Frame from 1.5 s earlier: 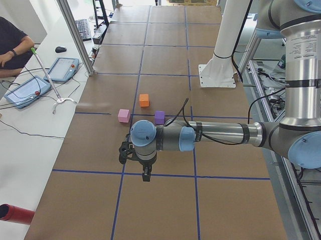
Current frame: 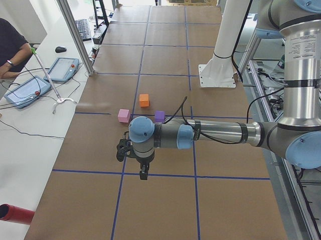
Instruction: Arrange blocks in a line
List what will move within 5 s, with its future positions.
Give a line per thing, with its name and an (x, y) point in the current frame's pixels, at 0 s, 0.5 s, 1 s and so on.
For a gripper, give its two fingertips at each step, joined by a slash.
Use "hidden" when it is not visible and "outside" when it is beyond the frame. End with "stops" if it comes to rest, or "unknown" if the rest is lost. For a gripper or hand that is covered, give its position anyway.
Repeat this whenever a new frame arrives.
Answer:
robot's left gripper: (145, 175)/(148, 157) (137, 149)/(141, 133) (134, 119)/(137, 106) (142, 102)/(145, 90) (146, 100)/(148, 90) (143, 100)/(144, 90) (144, 103)/(144, 93) (144, 103)/(144, 93) (146, 105)/(145, 95) stops

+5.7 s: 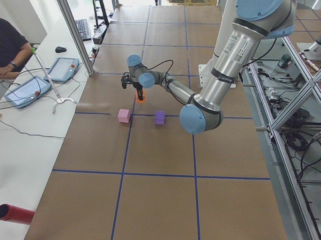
orange block: (140, 97) (138, 102) (137, 107) (138, 113) (139, 116) stops
robot's left gripper: (142, 100)/(141, 94) (135, 101)/(136, 95) (137, 113)/(138, 107) (139, 118)/(140, 111) (140, 120)/(142, 114) (140, 121)/(142, 115) (141, 121)/(143, 115) (141, 122)/(143, 115) (141, 123)/(143, 113) (140, 122)/(143, 111) (138, 117)/(140, 106)

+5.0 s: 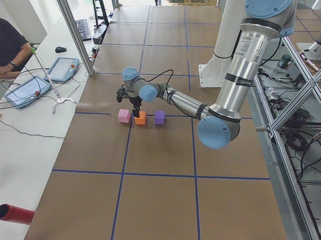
robot's left gripper: (139, 117)/(141, 106) (134, 114)/(135, 102) (127, 136)/(132, 122) (129, 163)/(135, 147) (132, 169)/(137, 152) (137, 175)/(140, 156) (144, 180)/(146, 162) (146, 182)/(149, 163) (145, 180)/(148, 161) (145, 179)/(148, 160) (144, 177)/(147, 158)

